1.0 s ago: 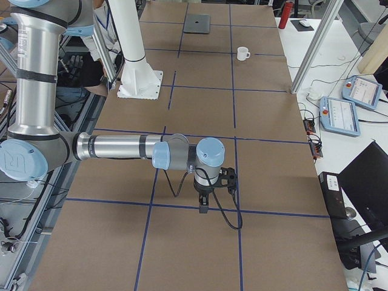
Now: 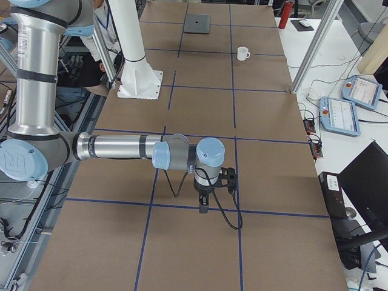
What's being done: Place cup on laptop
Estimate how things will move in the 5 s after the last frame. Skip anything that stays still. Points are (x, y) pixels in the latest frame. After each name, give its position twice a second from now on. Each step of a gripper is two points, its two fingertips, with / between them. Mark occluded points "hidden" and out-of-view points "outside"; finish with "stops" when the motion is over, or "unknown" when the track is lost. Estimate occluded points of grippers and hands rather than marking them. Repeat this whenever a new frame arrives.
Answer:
white mug: (243, 53) (243, 53) (243, 53) (243, 53) (242, 54) (240, 53) (234, 39) (227, 26) (220, 13) (211, 13) (201, 13)
right gripper: outside (229, 16)/(229, 14) (240, 33)/(240, 31) (250, 48)/(249, 46) (248, 53)/(248, 51) (247, 57)/(247, 55) (240, 43)/(240, 42) (233, 29)/(233, 28) (226, 16)/(226, 15) (217, 16)/(217, 15) (207, 16)/(207, 15)

